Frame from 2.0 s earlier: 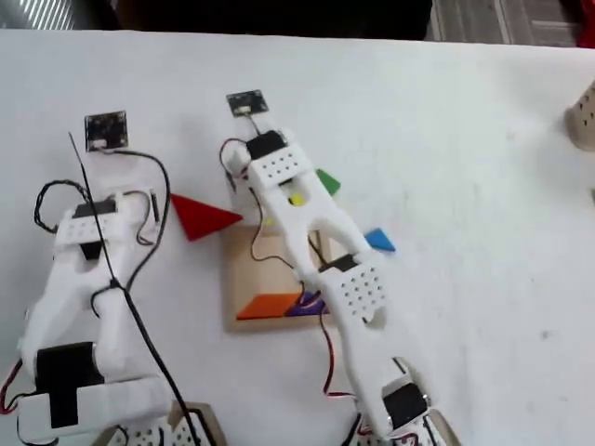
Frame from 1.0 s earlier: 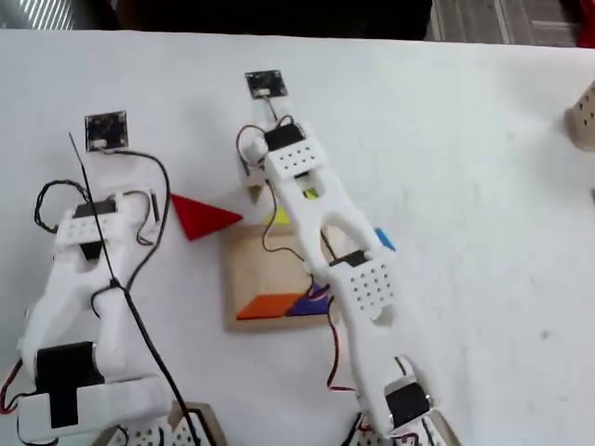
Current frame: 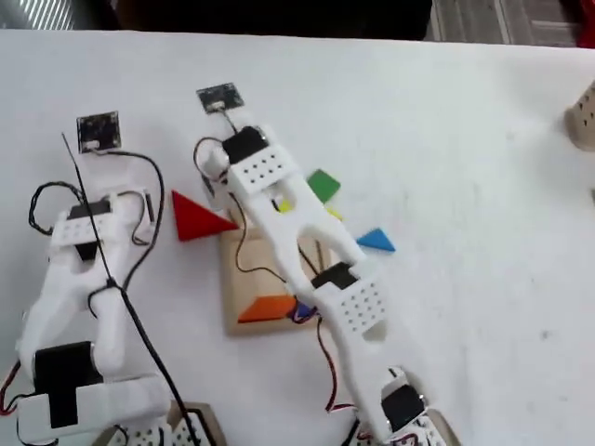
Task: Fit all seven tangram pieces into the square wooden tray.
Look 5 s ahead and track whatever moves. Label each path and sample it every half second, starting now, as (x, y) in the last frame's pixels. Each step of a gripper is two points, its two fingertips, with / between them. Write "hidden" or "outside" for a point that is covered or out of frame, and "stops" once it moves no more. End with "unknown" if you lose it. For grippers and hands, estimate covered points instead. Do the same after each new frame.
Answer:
small brown triangle: hidden hidden hidden hidden hidden hidden hidden (263, 210) (268, 218) (283, 244) (290, 258)
right gripper: (238, 203)/(261, 195) (232, 206)/(256, 205) (221, 216)/(245, 215) (230, 214)/(254, 210) (235, 212)/(257, 209) (241, 210)/(260, 208) (248, 211)/(264, 208) (254, 212)/(270, 207) (261, 220)/(276, 215) (275, 246)/(290, 242) (281, 261)/(301, 254)

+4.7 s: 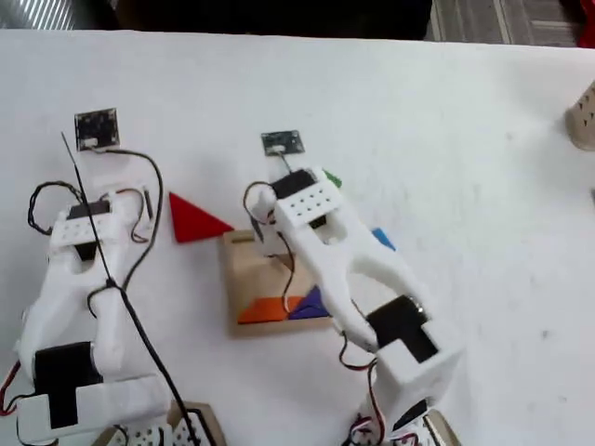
left gripper: (118, 219)/(129, 218) (118, 219)/(129, 218) (135, 221)/(146, 221) (165, 223)/(177, 224) (218, 231)/(229, 233) (271, 252)/(282, 255) (284, 266)/(295, 270) (276, 265)/(286, 269) (268, 260)/(279, 263) (265, 260)/(276, 264) (269, 269)/(279, 274)
right gripper: (282, 258)/(297, 255) (281, 262)/(303, 253) (364, 266)/(389, 259) (456, 292)/(480, 293) (467, 335)/(490, 338) (469, 348)/(491, 350) stops

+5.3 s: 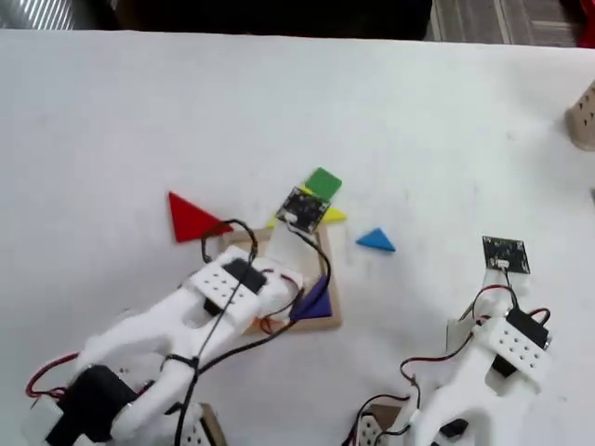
small brown triangle: hidden hidden hidden (261, 291) (261, 292) (261, 293) hidden hidden hidden (291, 285) hidden
left gripper: (271, 275)/(282, 281) (268, 270)/(279, 275) (253, 264)/(264, 267) (239, 267)/(250, 270) (251, 274)/(261, 277) (232, 261)/(244, 264) (239, 277)/(249, 280) (255, 286)/(265, 290) (264, 279)/(274, 284) (274, 265)/(285, 269) (291, 273)/(302, 278)

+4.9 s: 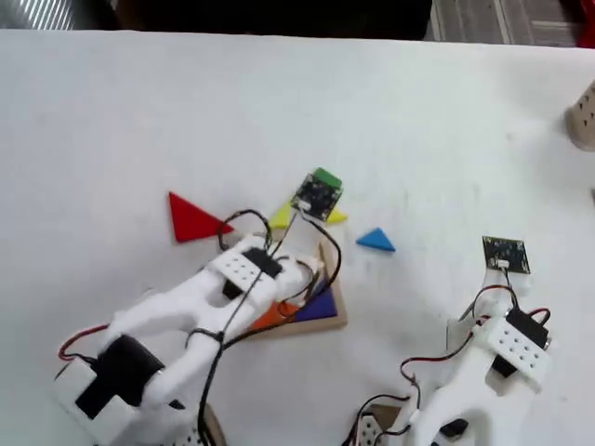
left gripper: (290, 271)/(300, 276) (297, 282)/(306, 288) (282, 268)/(292, 273) (262, 264)/(272, 268) (266, 275)/(277, 280) (261, 271)/(271, 275) (228, 248)/(239, 251) (173, 251)/(184, 251) (130, 253)/(141, 250) (124, 254)/(135, 251) (124, 254)/(135, 251)
right gripper: (469, 347)/(491, 349) (469, 347)/(491, 349) (469, 347)/(491, 349) (469, 347)/(491, 349) (469, 347)/(491, 349) (469, 347)/(491, 349) (469, 347)/(491, 349) (470, 345)/(493, 348) (445, 289)/(470, 286) (390, 228)/(414, 220) (352, 190)/(376, 179)

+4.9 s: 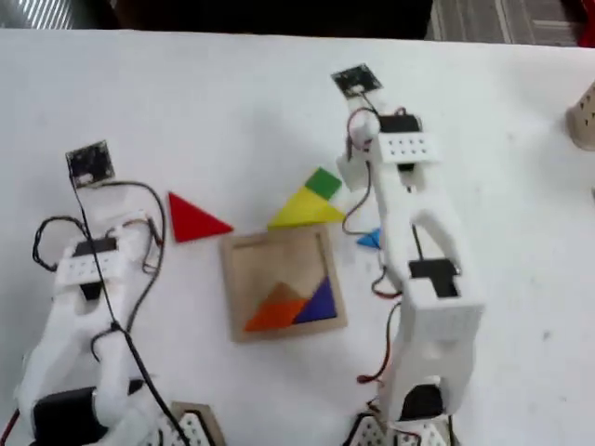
green square: (322, 184) (322, 184) (319, 185) (317, 186) (324, 189) (329, 193) (322, 195) (323, 195) (333, 194) (328, 193) (321, 192)
right gripper: (356, 190)/(380, 180) (335, 189)/(357, 175) (324, 191)/(347, 176) (314, 192)/(338, 178) (310, 194)/(334, 178) (321, 196)/(346, 181) (314, 199)/(340, 185) (313, 201)/(338, 187) (322, 201)/(346, 186) (317, 200)/(342, 185) (306, 220)/(331, 205)

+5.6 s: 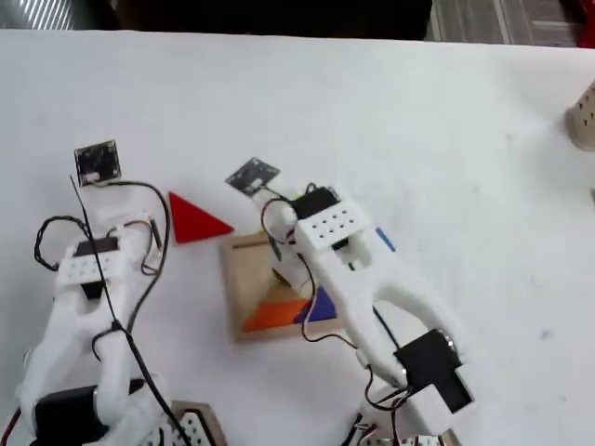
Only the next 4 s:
left gripper: (126, 254)/(138, 251) (126, 254)/(138, 251) (126, 254)/(138, 251) (135, 253)/(146, 251) (184, 255)/(195, 256) (254, 263)/(265, 266) (286, 271)/(297, 274) (275, 274)/(286, 277) (283, 263)/(295, 267)
right gripper: (296, 282)/(318, 264) (296, 280)/(319, 261) (295, 282)/(322, 260) (342, 274)/(369, 258) (377, 297)/(406, 287) (399, 305)/(428, 299) stops

